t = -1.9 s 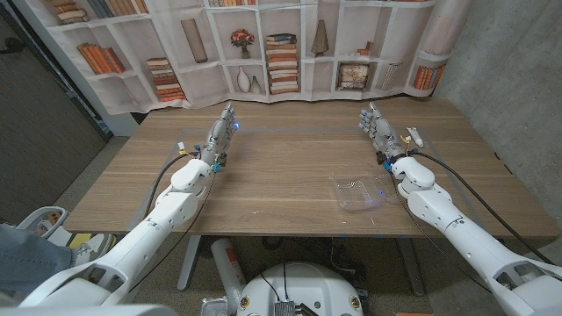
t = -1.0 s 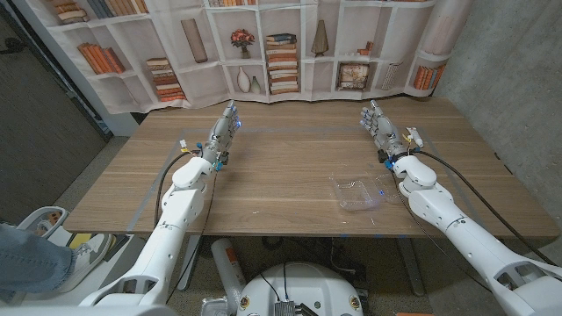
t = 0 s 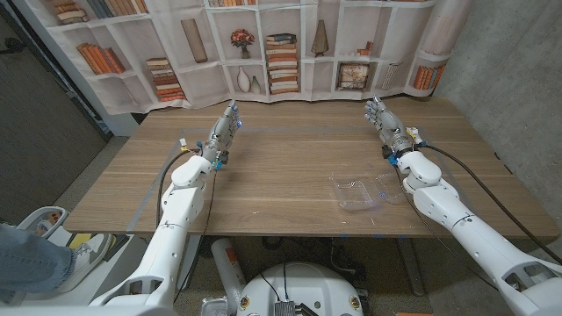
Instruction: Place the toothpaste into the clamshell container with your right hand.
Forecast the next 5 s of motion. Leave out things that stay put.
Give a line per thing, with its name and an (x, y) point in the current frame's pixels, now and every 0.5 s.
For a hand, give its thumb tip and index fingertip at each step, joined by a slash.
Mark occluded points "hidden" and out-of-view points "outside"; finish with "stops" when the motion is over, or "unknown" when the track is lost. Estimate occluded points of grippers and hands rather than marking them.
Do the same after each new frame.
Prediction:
right hand: (375, 97)/(368, 103) (377, 95)/(372, 101) (378, 94)/(375, 99) (379, 94)/(378, 98) (380, 94)/(381, 97) (382, 95)/(384, 96) (383, 96)/(388, 96) (384, 97)/(391, 96) (385, 97)/(394, 97) (387, 99)/(397, 97) (388, 100)/(401, 98)

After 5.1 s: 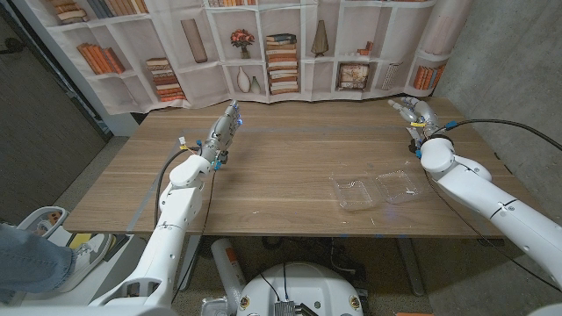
right hand: (388, 101)/(401, 98) (391, 103)/(405, 100) (393, 105)/(407, 102) (396, 108)/(411, 104) (397, 111)/(413, 107) (399, 115)/(415, 109) (400, 117)/(415, 112) (401, 120)/(416, 114) (401, 123)/(416, 117) (402, 126)/(416, 119) (403, 127)/(417, 121)

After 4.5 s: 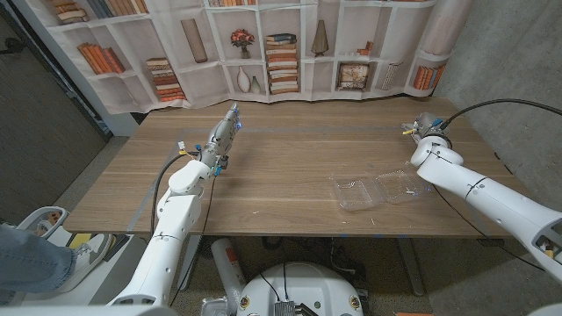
right hand: (402, 126)/(416, 119) (403, 127)/(417, 121) (404, 129)/(417, 123) (405, 130)/(417, 125) (407, 132)/(418, 127) (409, 134)/(419, 130) (411, 136)/(419, 132) stops

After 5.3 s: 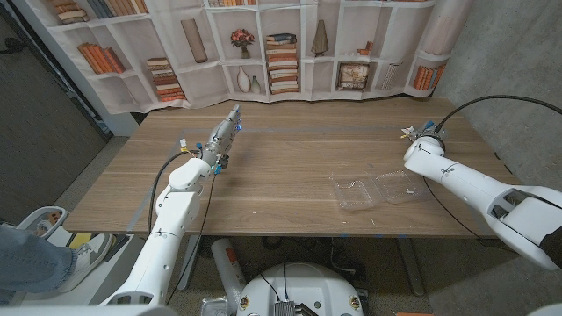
white toothpaste tube: (415, 137) (414, 136) (414, 136) (414, 136) (414, 135) (413, 134) (409, 129) (408, 124) (406, 120) (403, 117) (400, 115)
right hand: (413, 140)/(420, 136) (413, 140)/(419, 136) (413, 140)/(419, 136) (413, 140)/(419, 136) (413, 139)/(418, 135) (412, 138)/(417, 134) (409, 133)/(414, 128) (408, 128)/(413, 123) (406, 123)/(411, 119) (403, 121)/(409, 116) (401, 118)/(406, 114)

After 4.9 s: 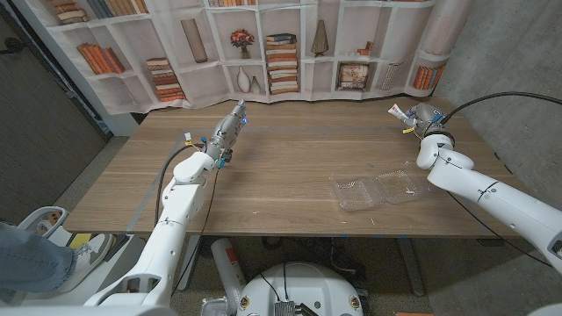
white toothpaste tube: (400, 115) (396, 113) (392, 111) (392, 111) (390, 112) (388, 114) (385, 116) (384, 120) (383, 124) (385, 128) (387, 133)
right hand: (401, 118)/(407, 114) (398, 117)/(403, 113) (395, 116)/(399, 111) (395, 115)/(399, 110) (393, 115)/(397, 111) (391, 117)/(395, 113) (389, 119)/(393, 115) (388, 123)/(392, 118) (387, 126)/(391, 121) (389, 131)/(393, 126) (391, 136)/(394, 131)

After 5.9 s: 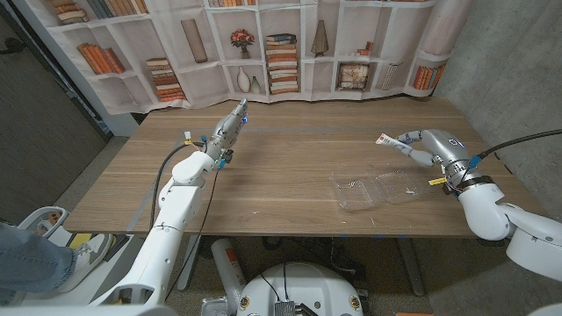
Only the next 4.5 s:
white toothpaste tube: (391, 143) (392, 149) (391, 155) (390, 160) (388, 166) (387, 170) (388, 173) (390, 177) (392, 181) (389, 183)
right hand: (394, 146)/(398, 140) (396, 153)/(398, 147) (395, 159)/(398, 153) (395, 165)/(396, 158) (394, 171)/(395, 164) (393, 174)/(393, 167) (393, 177)/(393, 170) (388, 179)/(388, 173) (384, 180)/(382, 176) (385, 180)/(382, 176)

